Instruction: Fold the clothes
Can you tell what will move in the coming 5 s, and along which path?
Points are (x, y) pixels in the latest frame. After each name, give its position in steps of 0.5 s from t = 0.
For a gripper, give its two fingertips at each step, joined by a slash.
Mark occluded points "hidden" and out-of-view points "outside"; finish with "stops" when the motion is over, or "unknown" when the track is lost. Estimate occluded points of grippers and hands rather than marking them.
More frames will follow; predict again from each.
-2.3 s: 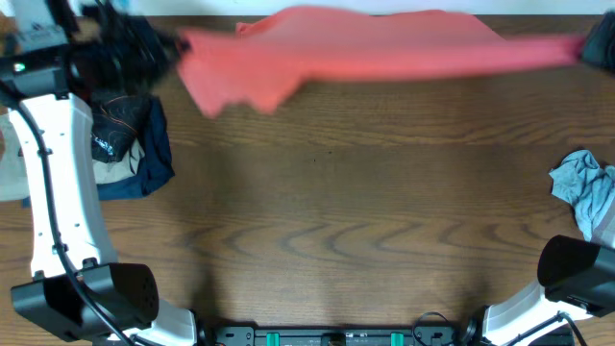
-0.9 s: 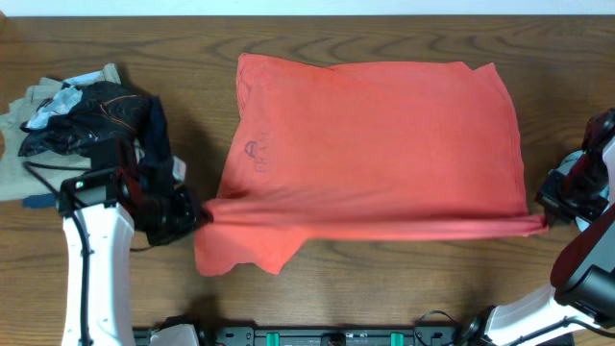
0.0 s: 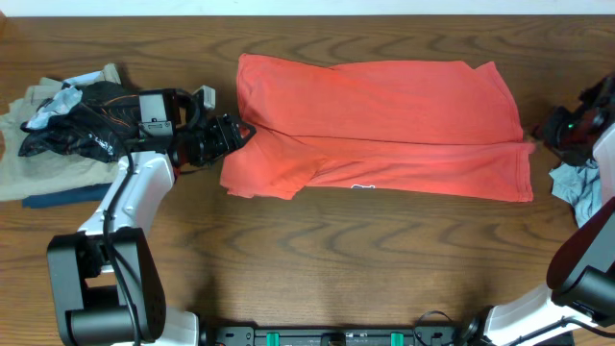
red T-shirt: (375, 130) (375, 130) (375, 130) (375, 130) (375, 130) (376, 130) (374, 137) (369, 153) stops
robot's left gripper: (236, 141)/(254, 131) (223, 205)/(246, 191) (226, 200)/(248, 187) (239, 200)/(258, 193) (234, 201)/(250, 196) (233, 196)/(251, 193) (211, 203)/(212, 202) (177, 223)/(180, 222) (155, 216)/(167, 214) (220, 205)/(241, 200) (273, 230)/(293, 235)
robot's right gripper: (531, 128)/(553, 145) (518, 167)/(525, 172) (510, 187)/(511, 188) (510, 188)/(511, 189) (510, 188)/(511, 189) (510, 188)/(511, 189) (516, 195)/(516, 195) (519, 200)/(519, 200) (528, 204)/(528, 204) stops

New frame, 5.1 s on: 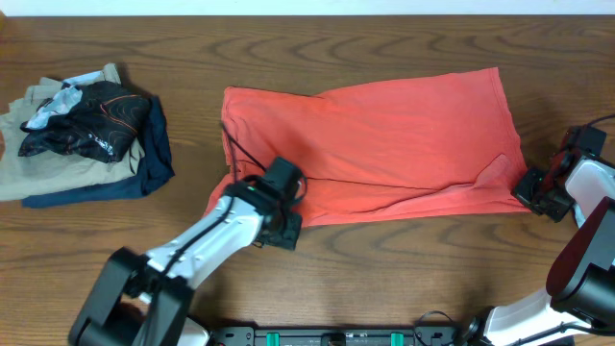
robot's left gripper: (274, 233)/(294, 239) (272, 233)/(273, 233) (284, 144)/(288, 145) (256, 174)/(277, 177) (264, 176)/(284, 177) (266, 187)/(285, 188) stops
robot's right gripper: (528, 204)/(528, 204) (528, 204)/(528, 204) (526, 201)/(528, 203) (522, 195)/(527, 199) (526, 159)/(536, 167) (500, 166)/(511, 173) (496, 174)/(505, 180) (513, 150)/(513, 150) (496, 170)/(509, 180) (498, 168)/(505, 174) (497, 163)/(501, 166)

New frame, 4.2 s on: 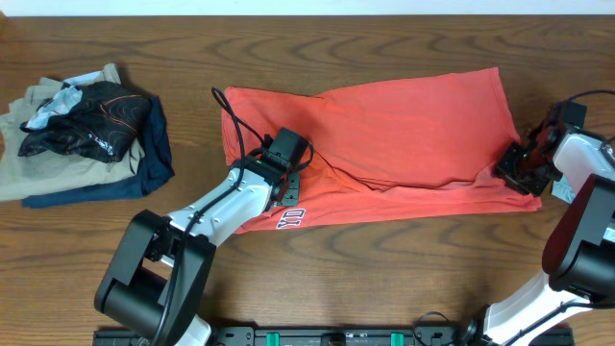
red T-shirt: (374, 153) (374, 153) (374, 153) (374, 153) (374, 153) (372, 157) (370, 175) (366, 193) stops
robot's left gripper: (266, 188)/(285, 190) (266, 188)/(286, 190) (266, 188)/(286, 190) (266, 188)/(286, 190) (264, 186)/(284, 188) (243, 183)/(263, 182) (232, 221)/(251, 215) (213, 224)/(243, 215) (194, 114)/(231, 103) (210, 117)/(237, 110) (225, 117)/(229, 116)
robot's right gripper: (494, 174)/(505, 182) (498, 162)/(507, 169) (496, 164)/(496, 164) (528, 133)/(528, 133) (524, 146)/(542, 158) (507, 194)/(512, 196) (509, 238)/(509, 238) (511, 225)/(517, 229) (498, 154)/(529, 173) (498, 158)/(522, 173) (501, 160)/(518, 170)

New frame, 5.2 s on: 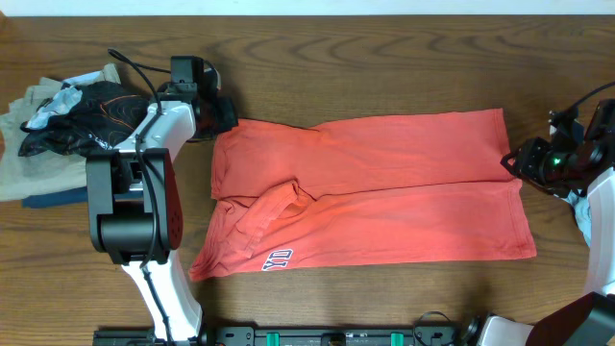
red T-shirt: (366, 193) (366, 193) (366, 193) (366, 193) (366, 196) (364, 208) (359, 227) (359, 229) (353, 231) stops
robot's left gripper: (229, 120)/(230, 120) (225, 124)/(226, 124) (225, 132)/(226, 132) (226, 138)/(227, 137) (226, 138)/(227, 137) (213, 163)/(214, 163) (209, 206)/(211, 206) (207, 241)/(208, 241) (198, 248)/(204, 246) (207, 229)/(217, 226) (218, 229)/(230, 225)
robot's right gripper: (504, 160)/(517, 168) (511, 139)/(531, 149) (499, 97)/(525, 107) (483, 104)/(497, 109) (499, 120)/(499, 120) (548, 153)/(548, 153) (558, 183)/(558, 183) (558, 195)/(559, 195) (560, 196)/(570, 201) (535, 184)/(548, 191) (503, 205)/(524, 216)

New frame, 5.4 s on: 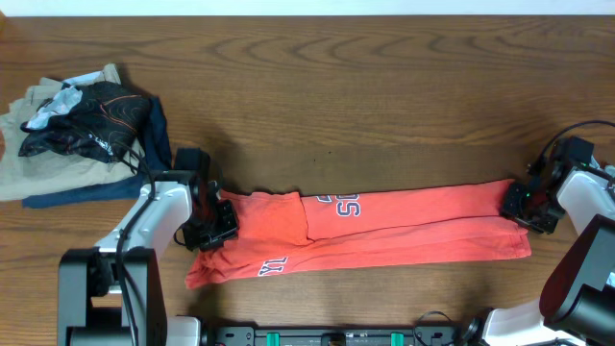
red T-shirt: (352, 232) (348, 204) (345, 193) stops
robot's left gripper: (224, 242)/(236, 237) (222, 195)/(237, 189) (200, 170)/(219, 163) (244, 143)/(266, 140) (276, 156)/(297, 159) (285, 155)/(290, 156) (285, 163)/(286, 163) (302, 186)/(303, 186) (310, 191)/(312, 191) (314, 217)/(315, 217) (318, 226)/(320, 226)
robot's right gripper: (502, 213)/(518, 221) (501, 191)/(504, 193) (495, 177)/(505, 183) (486, 178)/(507, 191) stops

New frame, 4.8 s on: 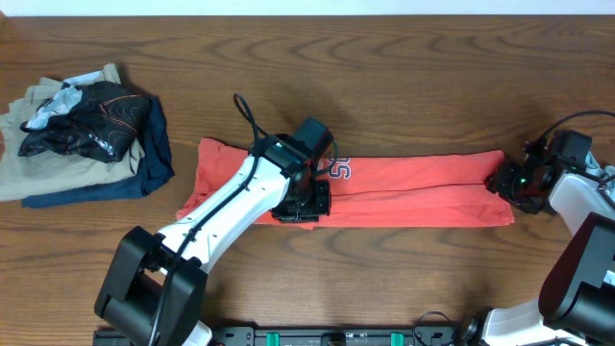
robot's left gripper: (316, 219)/(317, 219) (317, 223)/(318, 223) (273, 159)/(285, 157) (270, 179)/(271, 179) (267, 188)/(276, 186) (230, 184)/(254, 176) (198, 186)/(221, 174) (194, 203)/(217, 191) (194, 206)/(217, 194) (187, 204)/(213, 192) (192, 206)/(219, 192)
robot's right gripper: (487, 180)/(505, 192) (488, 179)/(506, 190) (487, 180)/(505, 191) (488, 180)/(505, 191) (485, 187)/(505, 199) (501, 186)/(533, 199) (500, 191)/(531, 201) (487, 194)/(511, 201) (490, 197)/(491, 198) (508, 177)/(508, 177) (430, 171)/(430, 171)

